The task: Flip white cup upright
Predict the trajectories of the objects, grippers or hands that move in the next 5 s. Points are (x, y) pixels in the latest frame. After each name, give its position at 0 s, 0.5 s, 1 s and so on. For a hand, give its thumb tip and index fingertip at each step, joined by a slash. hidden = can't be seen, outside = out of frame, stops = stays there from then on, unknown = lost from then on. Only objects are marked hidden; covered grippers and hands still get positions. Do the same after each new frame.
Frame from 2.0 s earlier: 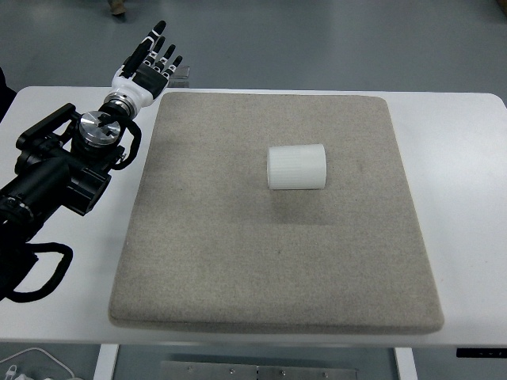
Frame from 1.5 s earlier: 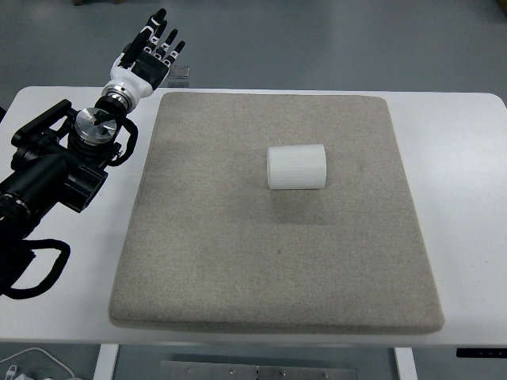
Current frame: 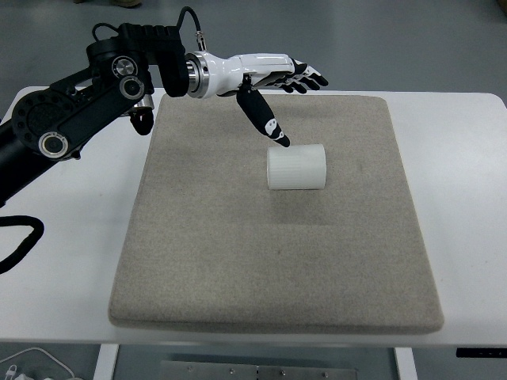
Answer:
white mug: (296, 167) (296, 167) (296, 167) (296, 168) (294, 171) (295, 171) (297, 170) (300, 170) (308, 159) (302, 107) (262, 61)
black and white robot hand: (287, 145)/(326, 84) (297, 168)/(332, 115) (301, 178)/(331, 128) (301, 186)/(329, 137) (294, 197)/(321, 151) (296, 195)/(322, 152) (299, 193)/(325, 151) (299, 190)/(325, 151) (309, 179)/(332, 138) (302, 125)/(313, 79) (259, 76)/(258, 27)

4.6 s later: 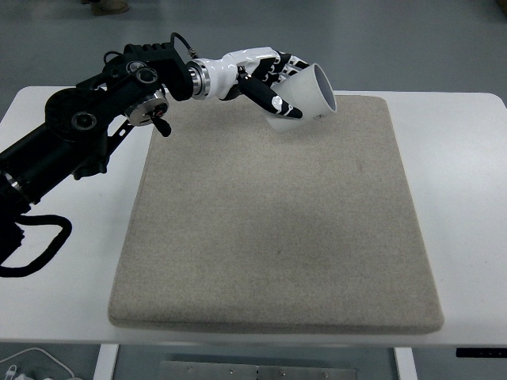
white mug: (301, 97) (253, 54) (206, 48) (176, 65) (179, 103) (192, 130) (205, 140) (206, 143) (198, 145) (193, 147) (193, 150)
black and white robot hand: (300, 116)/(310, 68) (250, 68)/(247, 19) (203, 61)/(188, 19) (174, 78)/(154, 39) (177, 117)/(159, 75) (189, 144)/(175, 102) (202, 153)/(190, 111) (205, 154)/(196, 109) (202, 150)/(197, 100) (194, 132)/(190, 78) (177, 97)/(170, 40)

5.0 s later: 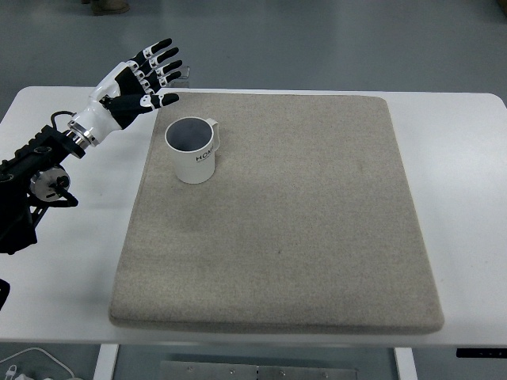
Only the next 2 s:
black and white robot hand: (177, 97)/(170, 40) (164, 55)/(140, 18) (154, 27)/(121, 8) (157, 51)/(139, 45) (147, 50)/(136, 57)

